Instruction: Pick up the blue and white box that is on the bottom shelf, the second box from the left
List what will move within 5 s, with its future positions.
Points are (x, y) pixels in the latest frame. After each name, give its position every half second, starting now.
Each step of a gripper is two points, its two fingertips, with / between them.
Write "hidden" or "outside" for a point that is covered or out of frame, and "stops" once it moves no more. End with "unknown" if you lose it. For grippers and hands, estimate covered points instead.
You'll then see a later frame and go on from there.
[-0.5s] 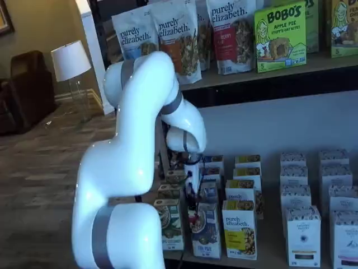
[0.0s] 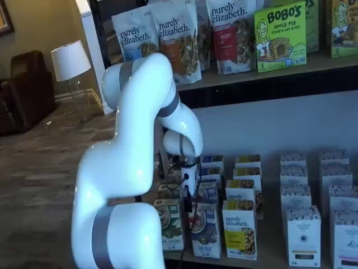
gripper: (189, 210)/(193, 194) (189, 210)/(194, 194) (192, 209)/(196, 193) (195, 211)/(199, 195) (199, 212)/(203, 196) (199, 218)/(203, 202) (199, 220)/(203, 205) (200, 221)/(203, 208) (200, 221)/(203, 209) (200, 220)/(203, 211) (200, 219)/(202, 212)

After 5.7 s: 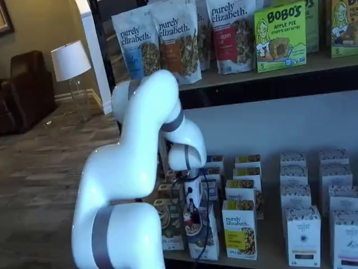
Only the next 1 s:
blue and white cereal box: (202, 232) (199, 235) (197, 237)
gripper: (197, 219)/(199, 212) (193, 222)/(196, 214) (191, 225)/(193, 216)

